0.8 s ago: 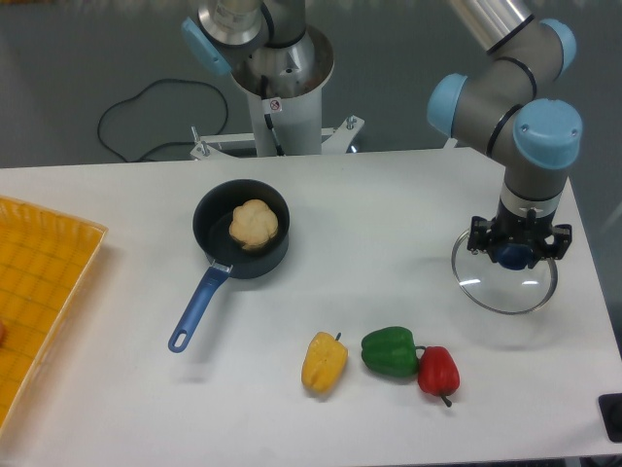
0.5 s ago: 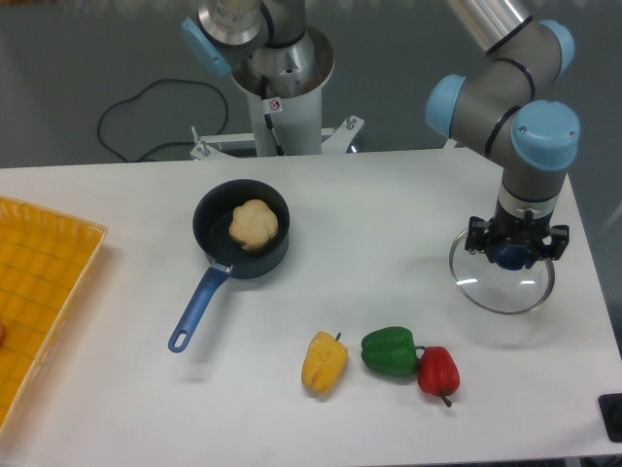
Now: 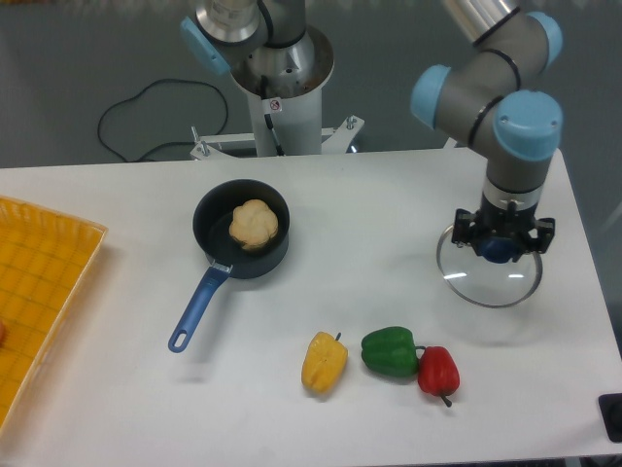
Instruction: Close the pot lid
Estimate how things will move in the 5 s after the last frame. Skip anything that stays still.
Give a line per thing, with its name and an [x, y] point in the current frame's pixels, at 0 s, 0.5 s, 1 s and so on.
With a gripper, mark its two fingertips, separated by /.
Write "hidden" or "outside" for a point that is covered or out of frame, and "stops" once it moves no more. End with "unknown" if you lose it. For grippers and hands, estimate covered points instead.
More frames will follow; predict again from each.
glass pot lid with blue knob: [489, 264] [433, 249] [383, 239] [337, 231] [304, 225] [277, 220] [261, 216] [250, 215] [247, 216] stops
gripper: [516, 258]/[484, 255] [462, 246]/[430, 241] [405, 232]/[373, 227] [354, 226]/[325, 221] [318, 216]/[291, 211] [292, 217]/[266, 211] [274, 214]/[249, 208] [264, 214]/[239, 208] stops

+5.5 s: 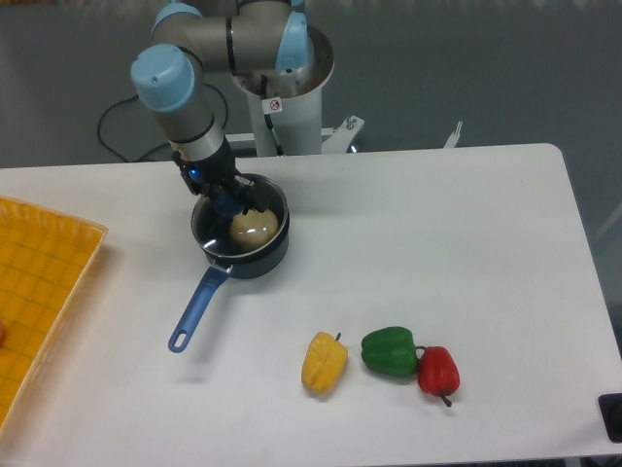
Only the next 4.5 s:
gripper: [251, 217]/[227, 210] [253, 218]/[228, 211] [256, 222]/[231, 214] [255, 221]/[230, 213] [256, 220]/[231, 212] [255, 221]/[230, 212] [257, 221]/[227, 211] [263, 221]/[220, 207] [275, 206]/[228, 191] [365, 184]/[313, 167]

